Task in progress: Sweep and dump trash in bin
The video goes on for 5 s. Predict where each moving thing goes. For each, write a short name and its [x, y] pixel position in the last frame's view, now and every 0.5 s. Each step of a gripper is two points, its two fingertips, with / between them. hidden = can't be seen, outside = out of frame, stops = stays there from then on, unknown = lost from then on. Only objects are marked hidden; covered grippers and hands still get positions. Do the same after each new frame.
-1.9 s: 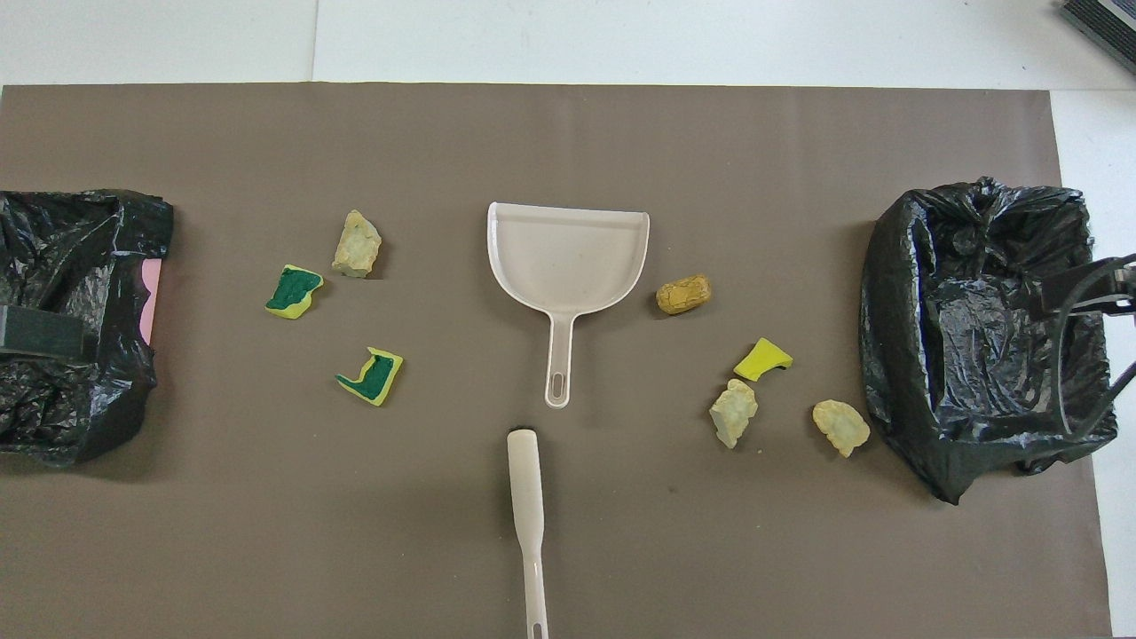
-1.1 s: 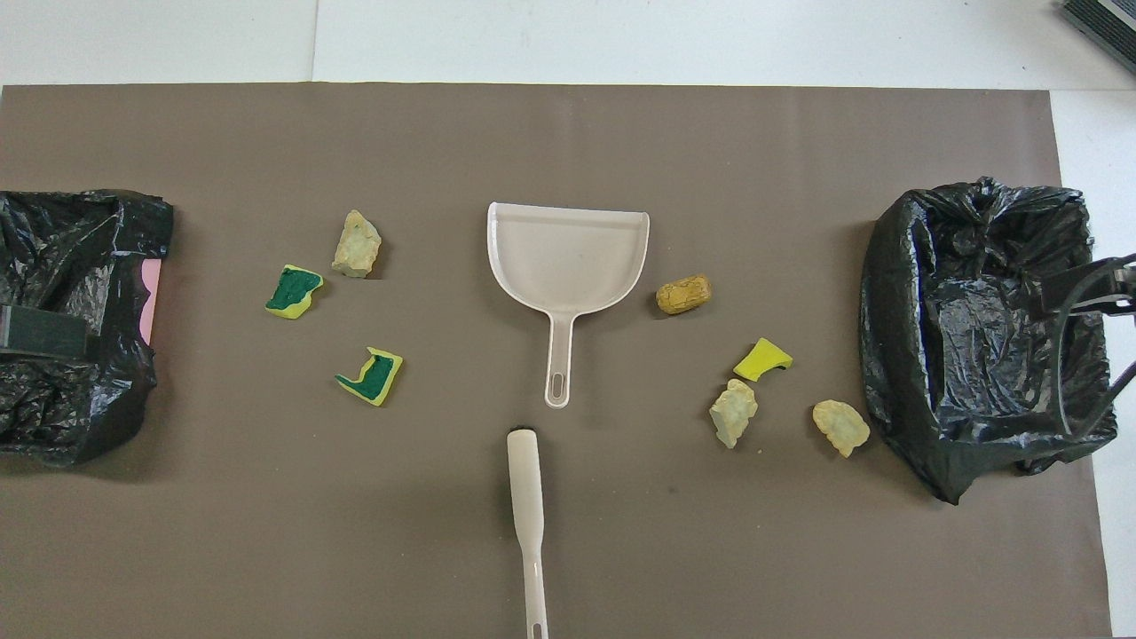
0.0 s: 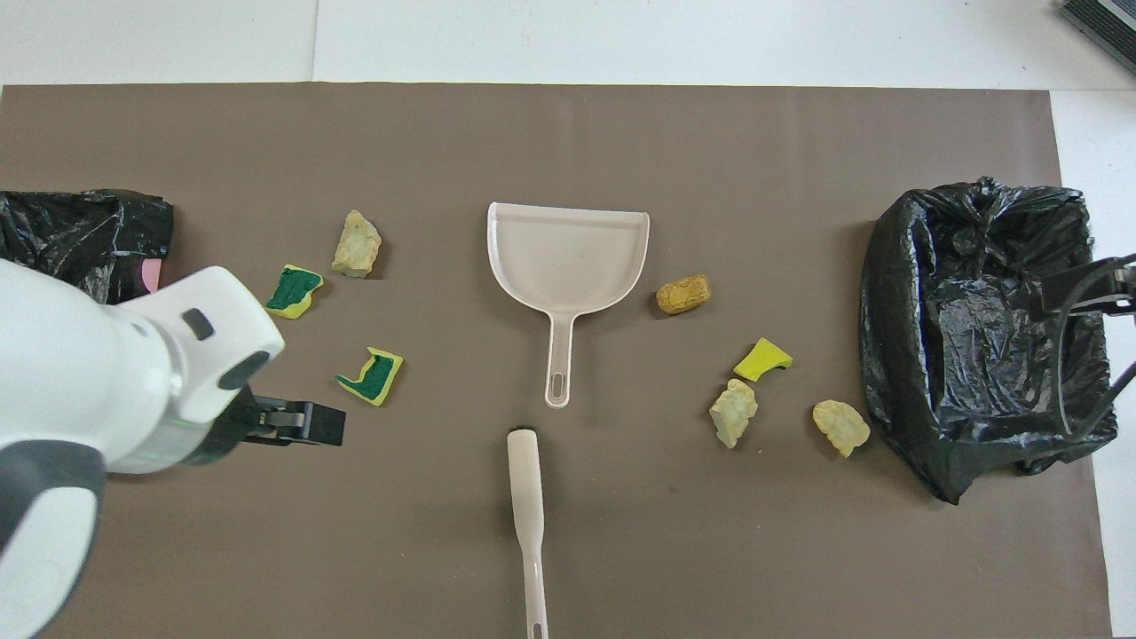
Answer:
beige hand brush: [529, 529] [529, 529] [529, 529] [529, 529] [528, 530] [512, 522] [420, 469] [311, 397] [241, 335] [240, 308] [284, 330]
green and yellow sponge piece: [293, 291] [293, 291] [293, 291] [293, 291] [293, 291] [293, 291] [293, 291] [293, 291] [293, 291] [293, 291] [329, 306]
robot's left gripper: [323, 429]/[227, 423] [486, 494]/[401, 496] [549, 567]/[477, 566] [565, 584]/[496, 581] [550, 587]/[511, 586] [535, 581]/[517, 581] [435, 522]/[415, 521] [311, 456]/[290, 455] [234, 381]/[213, 380] [237, 355]/[217, 354] [265, 383]/[246, 380]
robot's right gripper: [1134, 314]/[1037, 309] [1134, 314]/[1037, 309] [1102, 305]/[1005, 304] [926, 266]/[841, 270] [791, 255]/[716, 255] [714, 277]/[642, 274] [628, 314]/[561, 306] [580, 338]/[515, 330] [574, 345]/[528, 339] [567, 342]/[545, 340] [567, 346]/[545, 350]

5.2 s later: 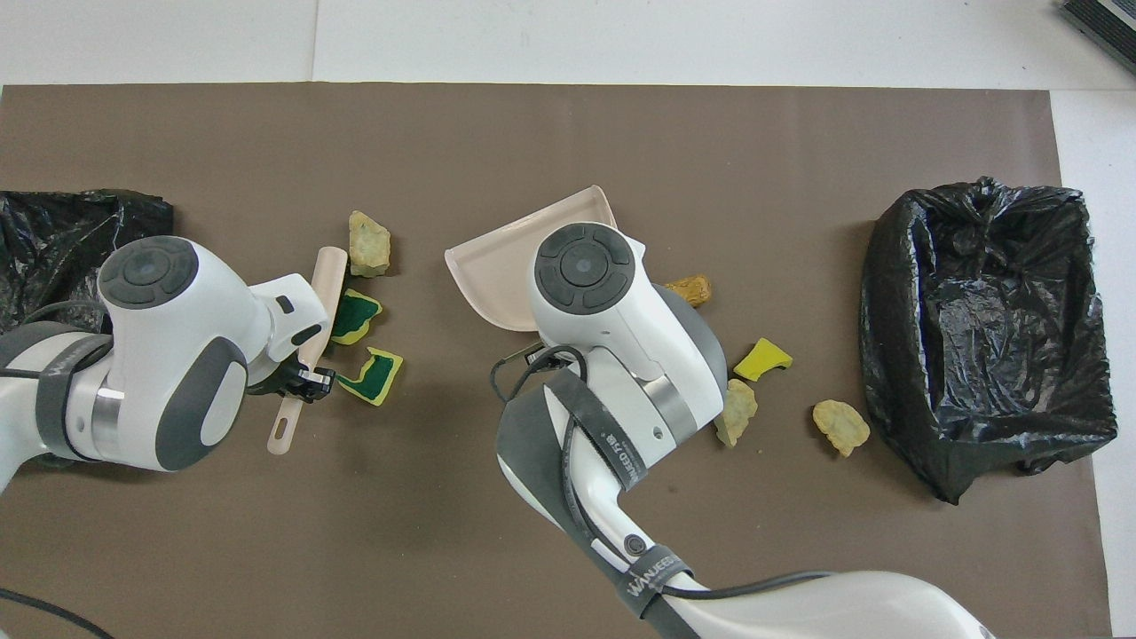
beige dustpan: [547, 279] [553, 314] [564, 337] [569, 349] [569, 351] [569, 351] [566, 350] [568, 364] [568, 370] [569, 370] [575, 363]
beige hand brush: [311, 346] [312, 296] [305, 268] [330, 292] [400, 351] [454, 379] [367, 376] [327, 472] [399, 459] [477, 447] [502, 437]
green and yellow sponge piece: [353, 316] [383, 318] [383, 318] [392, 332] [435, 371] [494, 397] [480, 391] [479, 396] [479, 401] [557, 403] [578, 390]
notched green and yellow sponge piece: [371, 376] [378, 376] [378, 376] [379, 381] [382, 392] hidden [392, 399] [392, 399] [433, 393] [516, 394] [540, 384]
angular beige foam chunk: [367, 243] [382, 238] [371, 242] [391, 262] [460, 319] [548, 352] [530, 350] [522, 364] [525, 375] [557, 361] [567, 350]
robot's left gripper: [310, 393]/[291, 390] [307, 345]/[288, 341] [288, 296]/[270, 289] [312, 343]/[295, 336] [400, 406]/[384, 400] [472, 426]/[454, 421] [380, 420]/[360, 424] [346, 514]/[326, 520] [408, 500]/[389, 505] [503, 495]/[485, 497] [519, 480]/[501, 482]
robot's right gripper: [593, 344]/[573, 354] [630, 340]/[619, 359] [653, 347]/[647, 368] [651, 356]/[646, 377] [650, 359]/[645, 380] [649, 354]/[645, 376] [644, 350]/[641, 372] [642, 350]/[641, 372] [640, 350]/[642, 371] [639, 350]/[641, 372] [647, 344]/[648, 366]

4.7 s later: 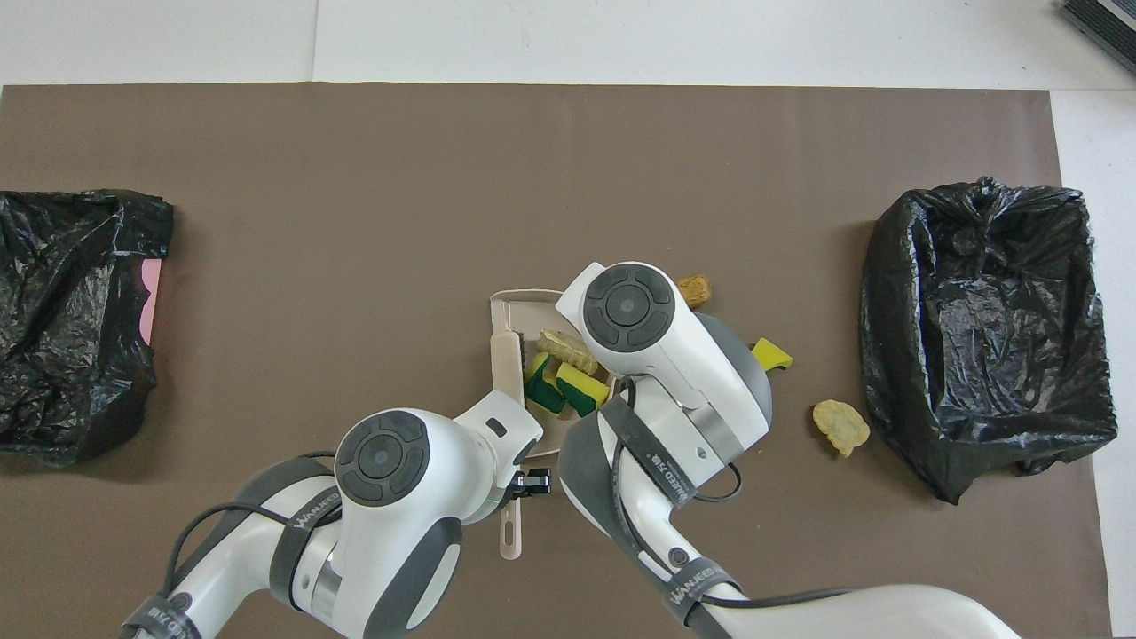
beige dustpan: [570, 369] [584, 355] [639, 336] [738, 312] [875, 292] [1004, 301] [1088, 310] [1115, 308] [1126, 312] [1130, 316] [1113, 303]
beige hand brush: [508, 440] [496, 435] [486, 439] [503, 470] [533, 504] [539, 504] stops
green and yellow sponge piece: [580, 389] [579, 390] [638, 375] [740, 354] [874, 336] [1003, 346] [1087, 356] [1109, 350] [1053, 362] [1021, 380] [1022, 385]
notched green and yellow sponge piece: [545, 383] [540, 384] [592, 368] [686, 346] [815, 328] [939, 337] [1022, 346] [1047, 347] [1000, 358] [974, 374] [976, 378]
angular beige foam chunk: [568, 350] [570, 348] [625, 330] [723, 306] [857, 286] [986, 295] [1072, 306] [1088, 302] [1030, 297] [994, 279] [992, 270]
robot's left gripper: [524, 486]/[505, 487] [515, 479]/[497, 482] [489, 468]/[469, 470] [535, 522]/[515, 524] [548, 552]/[529, 555] [561, 552]/[542, 554] [557, 552]/[539, 554] [571, 543]/[522, 551] [520, 449]/[457, 473] [414, 390]/[351, 417] [301, 366]/[234, 384]
robot's right gripper: [643, 348]/[645, 370] [656, 336]/[658, 358] [702, 318]/[703, 341] [829, 288]/[832, 312] [977, 271]/[979, 295] [1124, 289]/[1127, 315] outside outside outside outside outside

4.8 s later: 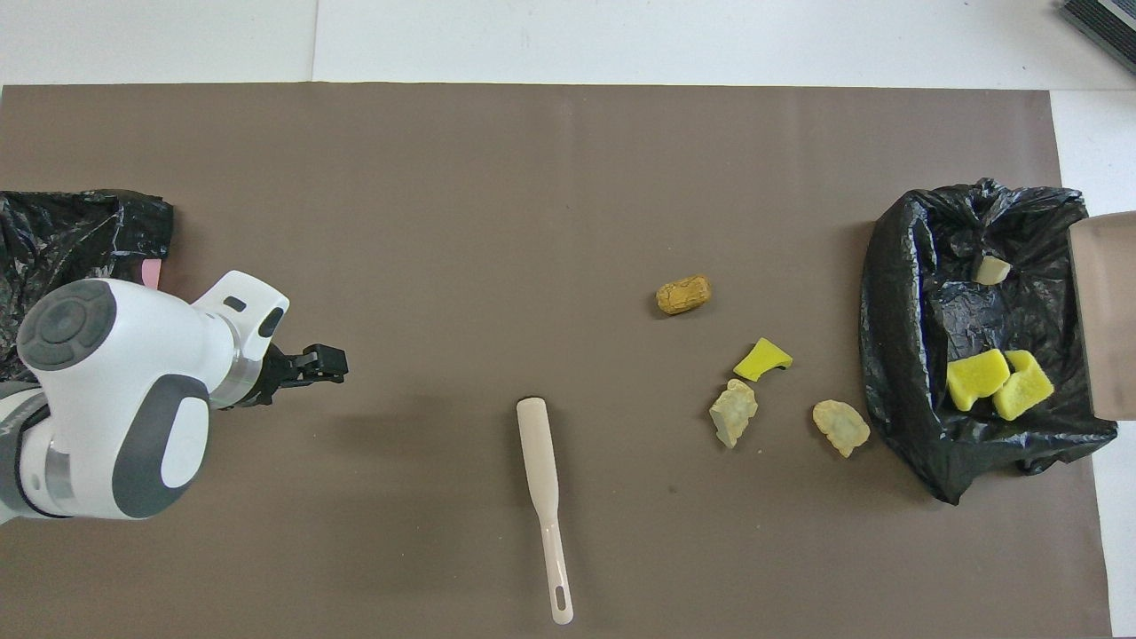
beige dustpan: [1129, 314] [1083, 282] [925, 252] [811, 246] [711, 246] [621, 255] [579, 271] stops
robot's left gripper: [338, 373]/[273, 395] [229, 355]/[152, 365] [171, 344]/[80, 351] [122, 335]/[19, 340] [102, 340]/outside [91, 327]/outside stops
robot's right gripper: outside outside [1057, 285]/[1044, 310] [890, 305]/[872, 322] [763, 322]/[740, 329] [643, 324]/[620, 326] [587, 330]/[563, 329] [611, 335]/[543, 331] [623, 425]/[548, 428] [614, 509]/[540, 520] [606, 549]/[534, 564]

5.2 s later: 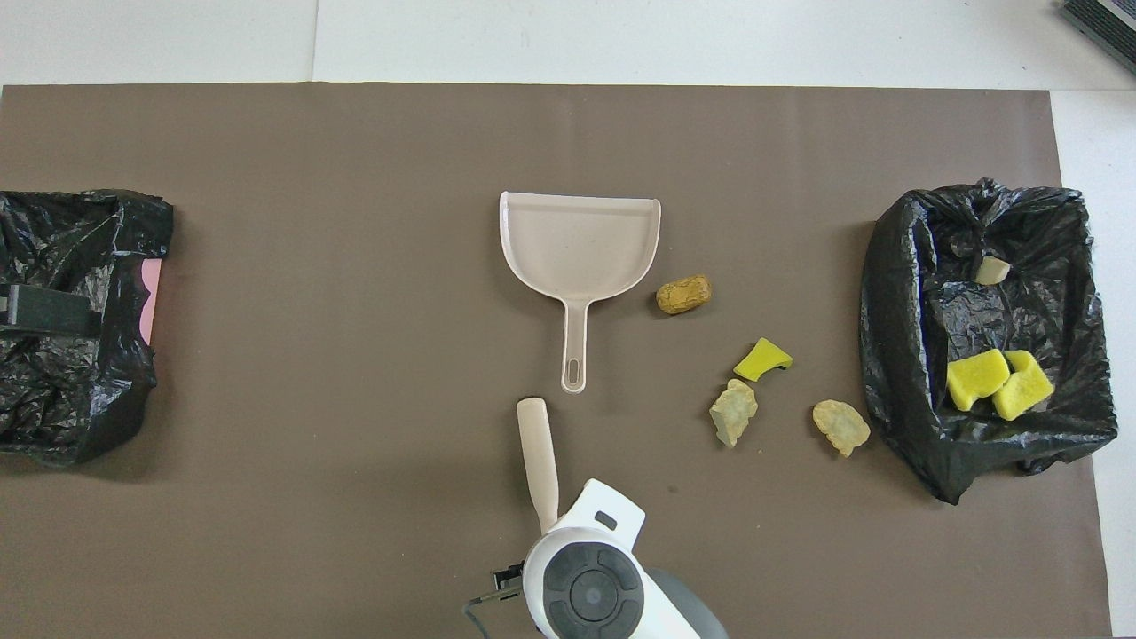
beige hand brush: [543, 502] [543, 502] [543, 502] [543, 502] [545, 505] [571, 501] [685, 453] [758, 415] [757, 394] [793, 382] [812, 389]
robot's left gripper: [87, 324]/outside [91, 324]/outside [128, 320]/[18, 319] [198, 293]/[96, 286] [261, 277]/[166, 268] [276, 266]/[181, 257] [435, 252]/[350, 251] [545, 271]/[470, 282] [634, 300]/[565, 322] [655, 304]/[588, 330] [679, 340]/[617, 365]
robot's right gripper: [591, 554]/[522, 572] [575, 561]/[535, 572] [568, 565]/[536, 574] [567, 558]/[538, 566] [566, 552]/[548, 557] [582, 550]/[564, 553] [702, 514]/[680, 515] [779, 469]/[757, 467] [776, 450]/[755, 452] [819, 431]/[799, 434] [838, 442]/[818, 445]

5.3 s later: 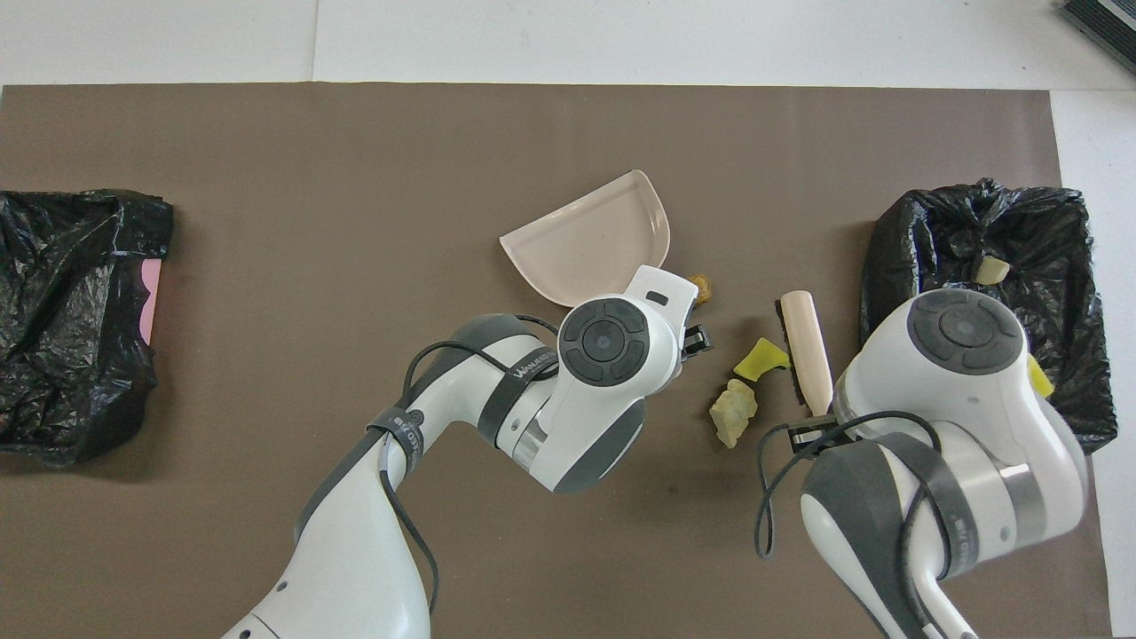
beige dustpan: [598, 259] [593, 252] [565, 228] [502, 229] [466, 301] [478, 368] [501, 381] [514, 376] stops
beige hand brush: [818, 396] [817, 398] [820, 423] [845, 480] [855, 510] [829, 488] [761, 441] [671, 402] [601, 388] [679, 351] [740, 305]
orange-brown cork-shaped piece: [683, 295] [683, 295] [683, 295] [683, 295] [683, 295] [683, 295] [679, 286] [671, 273] [660, 272] stops
bright yellow sponge scrap: [763, 359] [763, 359] [763, 359] [763, 359] [763, 359] [763, 359] [721, 349] [642, 332] [568, 323] [563, 332] [563, 332]
pale cream foam chunk: [733, 412] [733, 412] [733, 412] [733, 412] [733, 412] [733, 412] [702, 400] [639, 380] [555, 370] stops
rounded pale yellow foam chunk: hidden hidden hidden [840, 426] [841, 423] [823, 396] [756, 348] [662, 306] [575, 292] stops
robot's left gripper: [688, 347]/[627, 371] [658, 348]/[636, 355] [574, 323]/[550, 323] [439, 322]/[418, 309] [332, 364]/[325, 340] [361, 419]/[356, 397] [398, 429]/[392, 408] [410, 432]/[403, 411] stops
robot's right gripper: [841, 448]/[821, 451] [840, 449]/[820, 452] [838, 472]/[817, 473] [849, 534]/[827, 529] [871, 587]/[849, 579] [829, 543]/[810, 537] [760, 491]/[742, 486] [665, 443]/[648, 441] [596, 452]/[578, 452] [694, 403]/[674, 404] [779, 345]/[762, 352]

